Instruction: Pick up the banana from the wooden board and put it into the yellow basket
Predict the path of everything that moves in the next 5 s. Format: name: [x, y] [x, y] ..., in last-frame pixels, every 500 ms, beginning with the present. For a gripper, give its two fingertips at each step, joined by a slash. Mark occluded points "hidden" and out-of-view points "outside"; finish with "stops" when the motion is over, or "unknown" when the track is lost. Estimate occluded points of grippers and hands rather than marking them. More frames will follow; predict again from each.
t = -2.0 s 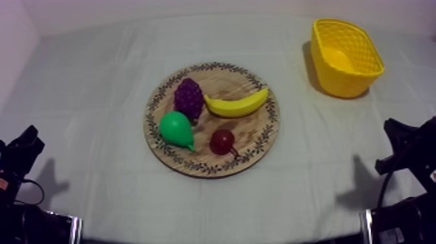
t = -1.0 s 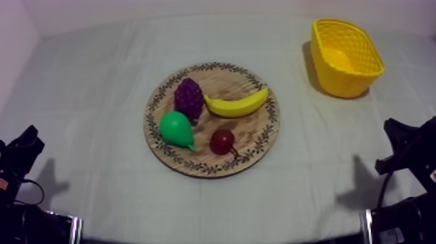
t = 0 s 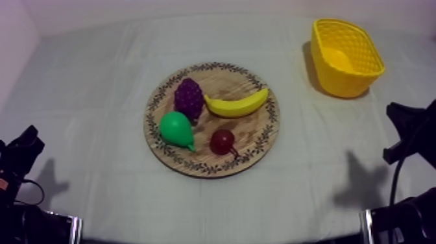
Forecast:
robot's right gripper: [389, 107]/[390, 107] [389, 62]/[389, 61] [359, 24]/[360, 23] [340, 3]/[340, 2] outside [307, 24]/[308, 23] [293, 33]/[295, 20] [284, 60]/[290, 15] [265, 91]/[264, 47] [248, 104]/[245, 66] [239, 114]/[237, 83]

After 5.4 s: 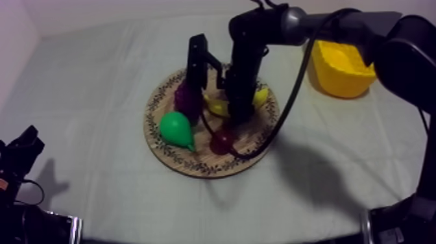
yellow banana: [236, 106] [237, 95] [259, 47] [305, 34] [352, 22] [350, 41] [348, 54] [345, 56] [342, 58] stops
robot's right gripper: [236, 121]/[234, 95] [234, 103]/[234, 92] [253, 57]/[256, 46] [289, 19]/[296, 11] [334, 14]/[344, 11] [349, 35]/[359, 35] [336, 43]/[366, 43] [366, 29]/[368, 29] [392, 36]/[392, 37] [398, 82]/[398, 82] [384, 117]/[384, 116]

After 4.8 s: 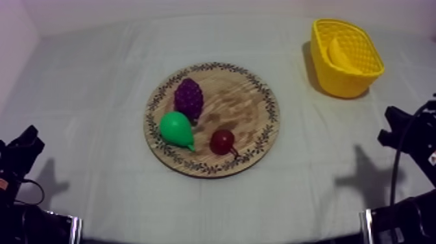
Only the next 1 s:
robot's right gripper: [388, 110]/[388, 110] [385, 123]/[386, 123] [385, 123]/[386, 123]

